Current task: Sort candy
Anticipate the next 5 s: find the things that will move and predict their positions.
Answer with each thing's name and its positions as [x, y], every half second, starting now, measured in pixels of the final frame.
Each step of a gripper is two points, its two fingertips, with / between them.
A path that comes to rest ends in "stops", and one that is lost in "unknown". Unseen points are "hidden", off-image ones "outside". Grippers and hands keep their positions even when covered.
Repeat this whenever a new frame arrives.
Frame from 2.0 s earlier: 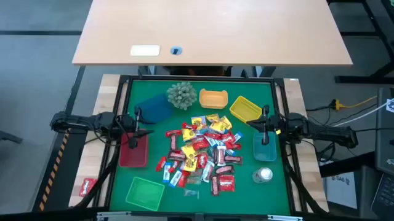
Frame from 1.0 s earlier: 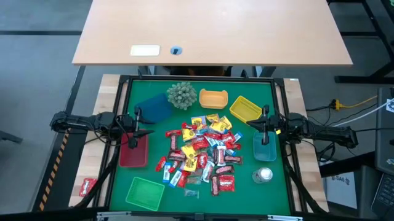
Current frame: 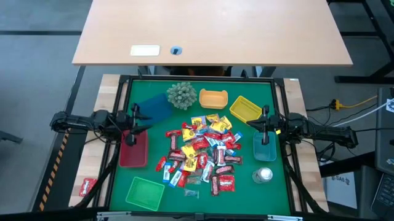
red wrapped candy: [174, 133] [174, 133] [174, 133] [174, 133] [174, 133] [174, 133] [174, 130] [170, 122] [160, 107] [156, 103] [154, 108]
robot's left gripper: [152, 119]/[151, 126] [163, 120]/[163, 127] [169, 126]/[170, 132] [167, 126]/[168, 132] [166, 131]/[167, 137] [168, 133]/[168, 137] [168, 135]/[168, 135] [169, 129]/[169, 129] [155, 112]/[155, 112] [153, 110]/[153, 110] [156, 111]/[158, 114]

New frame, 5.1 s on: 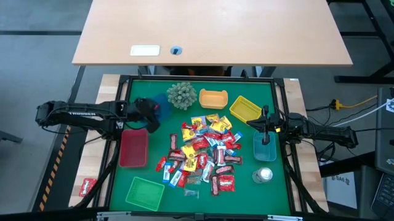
brown wrapped candy bar: [173, 142] [173, 142] [173, 142] [173, 142] [173, 142] [173, 143] [174, 143] [176, 141] [167, 145] [144, 149] [135, 148]
robot's left gripper: [158, 112]/[161, 116] [170, 123]/[172, 127] [170, 133]/[172, 137] [168, 139]/[172, 141] [170, 138]/[175, 139] [174, 142]/[178, 144] [175, 143]/[178, 144] [179, 141]/[181, 142] [168, 147]/[169, 147] [146, 149]/[147, 150] [135, 149]/[137, 150]

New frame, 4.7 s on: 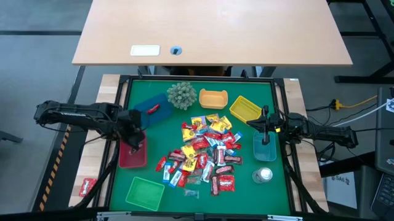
robot's left gripper: [135, 149]/[137, 150] [134, 149]/[137, 150] [133, 148]/[139, 150] [155, 139]/[158, 140] [169, 145]/[170, 150] [166, 158]/[168, 162] [165, 154]/[168, 161] [161, 157]/[165, 163] stops

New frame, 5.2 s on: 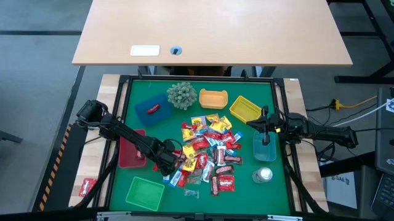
red wrapped candy: [159, 164] [160, 156] [160, 131] [153, 111] [155, 110] [160, 112] hidden hidden hidden hidden hidden
robot's left gripper: [163, 159]/[164, 161] [166, 155]/[166, 155] [168, 126]/[168, 126] [157, 102]/[157, 103] [154, 99]/[156, 103] [169, 100]/[171, 105] [181, 108]/[183, 113] [185, 118]/[186, 124] [186, 121]/[187, 126] stops
robot's right gripper: [247, 123]/[247, 123] [247, 123]/[247, 123] [247, 123]/[247, 123] [247, 123]/[247, 123] [248, 125]/[248, 119] [251, 120]/[251, 111] [229, 119]/[231, 110] [214, 124]/[216, 116] [213, 123]/[215, 114] [214, 122]/[215, 117] [214, 120]/[215, 118]

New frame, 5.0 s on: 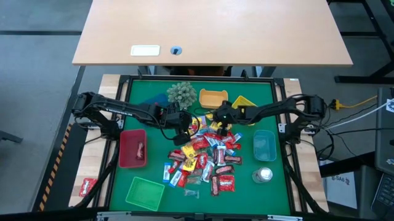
robot's left gripper: [187, 121]/[188, 126] [187, 121]/[188, 126] [187, 121]/[189, 126] [188, 121]/[189, 126] [188, 121]/[190, 126] [189, 121]/[190, 126] [189, 123]/[190, 128] [191, 124]/[192, 132] [192, 129]/[192, 137] stops
robot's right gripper: [214, 120]/[215, 118] [214, 121]/[214, 120] [214, 119]/[214, 119] [214, 112]/[214, 112] [222, 110]/[222, 110] [243, 111]/[243, 111] [248, 115]/[249, 111] stops

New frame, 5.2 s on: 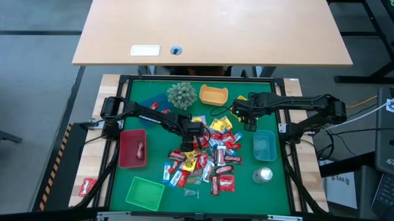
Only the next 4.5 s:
yellow candy packet: hidden hidden [214, 125] [219, 124] [221, 119] [223, 115] [223, 114] [223, 115] [223, 113] [233, 111]
robot's left gripper: [192, 133]/[192, 137] [195, 134]/[195, 134] [203, 132]/[203, 132] [210, 123]/[210, 123] [214, 113]/[214, 113] [214, 113]/[214, 113] [215, 114]/[215, 114] [215, 112]/[215, 115] [214, 110]/[215, 116] [192, 113]/[193, 118]
robot's right gripper: [247, 117]/[249, 109] [244, 121]/[245, 113] [224, 130]/[224, 122] [220, 131]/[219, 124] [212, 125]/[212, 117] [210, 123]/[210, 116] [210, 118]/[210, 118] [210, 117]/[210, 117] [217, 111]/[217, 111] [236, 110]/[236, 110]

